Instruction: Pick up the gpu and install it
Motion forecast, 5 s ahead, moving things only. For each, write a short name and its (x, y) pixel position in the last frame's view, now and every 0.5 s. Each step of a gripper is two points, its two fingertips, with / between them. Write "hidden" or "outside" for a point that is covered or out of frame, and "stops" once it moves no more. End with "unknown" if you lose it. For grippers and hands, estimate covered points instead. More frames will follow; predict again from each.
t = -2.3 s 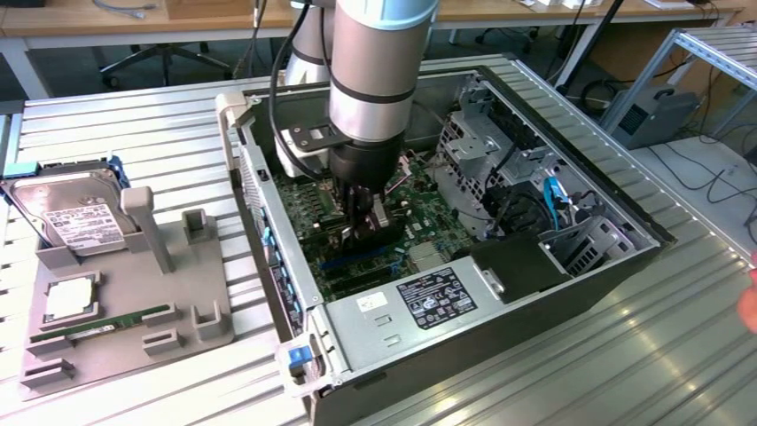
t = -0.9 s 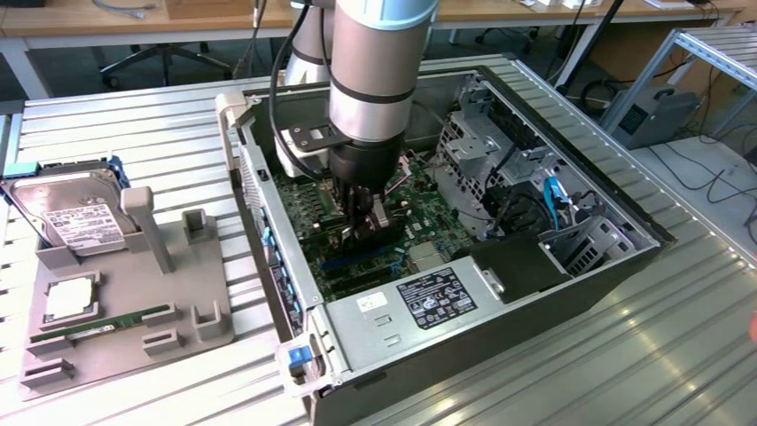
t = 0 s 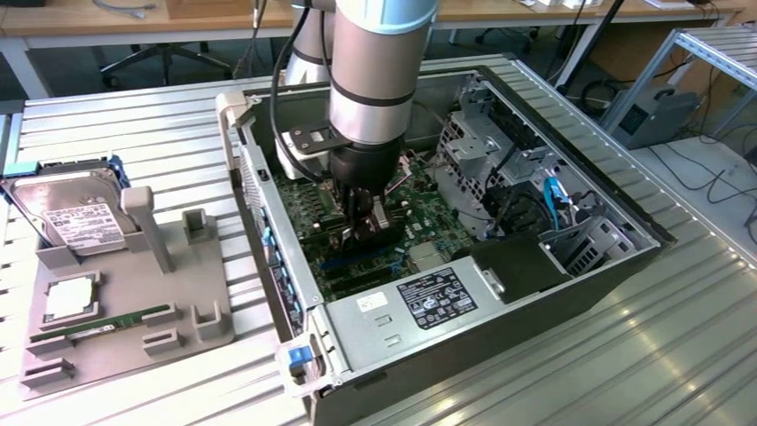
gripper: (349, 235)/(354, 245) (348, 235)/(354, 245) (347, 231)/(356, 248) (347, 229)/(356, 246) (347, 220)/(357, 237) (347, 209)/(357, 226) (349, 205)/(354, 212) (357, 207)/(357, 207) stops

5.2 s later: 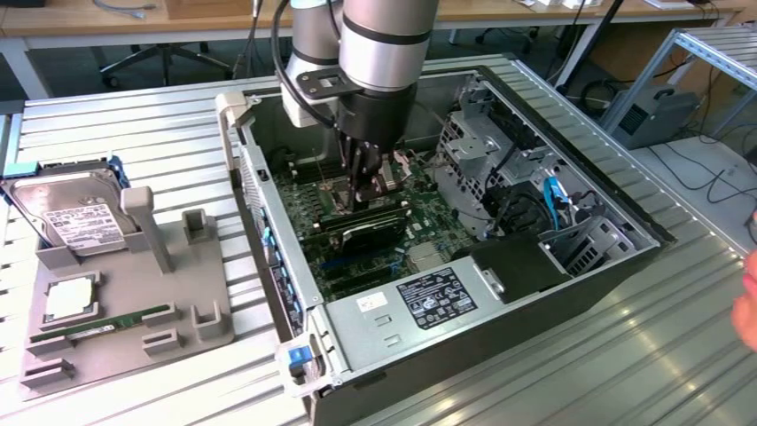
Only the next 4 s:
gripper: (357, 207)/(358, 207) (364, 205)/(364, 206) (371, 204)/(371, 204) (373, 203)/(373, 204) (373, 203)/(373, 204) (369, 205)/(369, 205) (355, 212)/(355, 212) (342, 218)/(342, 219) (330, 224)/(330, 225)

